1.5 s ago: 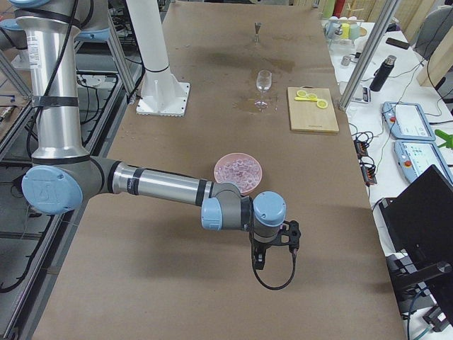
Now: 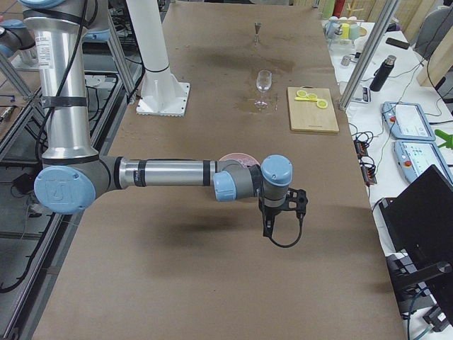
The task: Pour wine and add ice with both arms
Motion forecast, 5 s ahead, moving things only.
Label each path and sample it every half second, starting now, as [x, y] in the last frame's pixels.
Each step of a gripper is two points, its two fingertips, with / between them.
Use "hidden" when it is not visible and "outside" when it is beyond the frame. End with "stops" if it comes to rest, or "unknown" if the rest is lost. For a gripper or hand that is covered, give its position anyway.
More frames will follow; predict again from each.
robot's left gripper: outside outside outside/[252, 0] [255, 3]/[253, 8] [254, 9]/[253, 13] [253, 17]/[252, 21] [255, 20]/[253, 25] [257, 24]/[255, 29] [257, 28]/[255, 32] stops
robot's right gripper: [269, 199]/[267, 221] [266, 173]/[263, 192] [260, 159]/[256, 177] [250, 158]/[248, 175] [242, 164]/[240, 181] [238, 171]/[235, 188] [241, 171]/[239, 187] [244, 166]/[242, 182] [239, 169]/[236, 184] [233, 177]/[230, 191] [232, 181]/[230, 188]

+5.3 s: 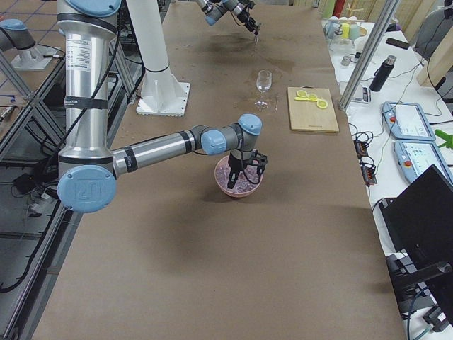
steel jigger: [257, 32] [257, 32] [257, 32] [257, 32] [258, 32] [259, 32] [266, 35] [273, 38] [277, 39] [280, 39] [277, 43]
robot's left gripper: [255, 28]/[254, 32] [256, 30]/[255, 33] [257, 31]/[256, 34] [257, 32]/[256, 34] [257, 32]/[256, 33] [258, 32]/[257, 34] [263, 36]/[263, 37] [275, 42]/[274, 43] [282, 44]/[282, 45] [282, 41]/[280, 42] [278, 46]/[276, 48]
robot's right gripper: [232, 181]/[230, 188] [233, 182]/[231, 189] [234, 183]/[232, 190] [235, 184]/[233, 191] [235, 185]/[233, 192] [235, 184]/[233, 190] [236, 182]/[234, 188] [237, 181]/[235, 186] [241, 176]/[240, 183] [247, 167]/[245, 177] [255, 159]/[254, 169]

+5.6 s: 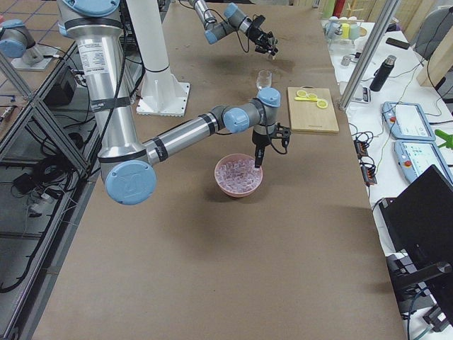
robot's left gripper: [275, 49]/[272, 52] [275, 49]/[273, 52] [273, 52]/[271, 55] [273, 53]/[271, 56] [271, 54]/[269, 58] [272, 58]/[270, 61] [275, 55]/[273, 59] stops
robot's right gripper: [259, 159]/[258, 168] [260, 160]/[259, 169] [260, 161]/[259, 170] [258, 161]/[257, 170] [257, 162]/[256, 171] [256, 159]/[255, 168] [250, 165]/[248, 174] [248, 165]/[247, 174] [250, 163]/[249, 171] [251, 162]/[250, 170] [252, 158]/[252, 167]

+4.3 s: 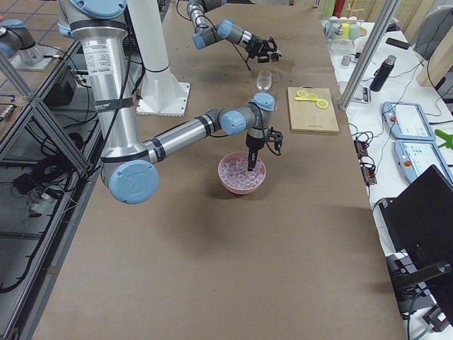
steel jigger: [275, 56] [273, 56] [271, 57] [270, 57] [269, 57] stops
robot's left gripper: [279, 54]/[277, 58] [278, 54]/[276, 58] [276, 55]/[274, 58] [274, 55]/[273, 58] [270, 57]/[268, 60] [269, 57]/[267, 61] [269, 57]/[267, 60] [270, 56]/[268, 59] [270, 55]/[268, 58] [270, 54]/[268, 58] [270, 59]/[268, 62]
robot's right gripper: [250, 162]/[250, 171] [252, 159]/[251, 168] [253, 157]/[252, 165] [252, 154]/[252, 163] [249, 158]/[248, 167] [247, 153]/[247, 163] [245, 159]/[245, 168] [242, 163]/[242, 172] [239, 162]/[239, 173] [238, 165]/[238, 176] [237, 170]/[237, 177]

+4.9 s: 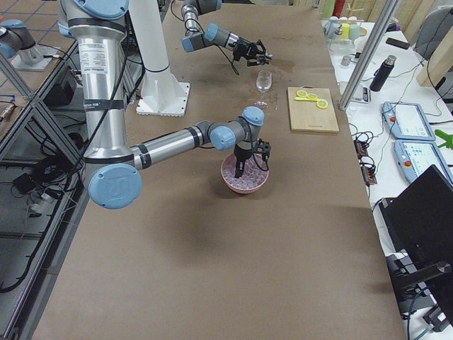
steel jigger: [264, 58] [273, 53] [280, 47] [284, 42] [289, 36] [290, 32] [284, 28] [279, 25] [275, 23] [271, 21] [270, 21]
clear ice cube: [234, 174] [234, 174] [235, 174] [235, 172] [236, 171] [238, 169] [242, 164] [246, 161] [250, 158] [254, 154] [265, 137]
robot's left gripper: [269, 58]/[267, 62] [275, 57]/[272, 60] [285, 48]/[283, 52] [292, 38]/[290, 41] [292, 36]/[291, 38] [290, 31]/[289, 34] [283, 28]/[282, 30] [276, 27]/[275, 29] [271, 25]/[270, 27] [270, 21]/[270, 23] [270, 21]/[270, 23]
robot's right gripper: [238, 168]/[237, 178] [237, 173]/[236, 178] [238, 170]/[237, 179] [238, 174]/[237, 178] [239, 171]/[239, 176] [243, 169]/[243, 174] [247, 163]/[246, 167] [250, 161]/[249, 165] [253, 160]/[252, 164] [260, 154]/[259, 158] [270, 138]/[270, 143]

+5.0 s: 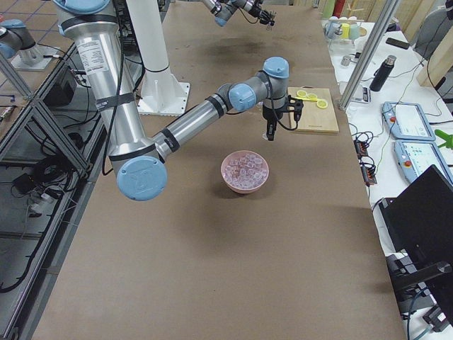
clear ice cube: [265, 136] [268, 126] [272, 117] [274, 106] [274, 90] [269, 80] [266, 73] [267, 70] stops
robot's left gripper: [270, 21]/[270, 23] [269, 25]/[269, 27] [269, 28]/[268, 30] [268, 29]/[268, 31] [267, 32]/[267, 34] [266, 36]/[265, 38] stops
robot's right gripper: [271, 138]/[270, 142] [277, 120]/[276, 125] [279, 114]/[279, 118] [281, 104]/[280, 108] [280, 88]/[280, 92] [275, 79]/[275, 82] [270, 73]/[270, 76] [272, 68]/[272, 72] [272, 66]/[272, 69] [270, 67]/[270, 70] [268, 68]/[269, 71]

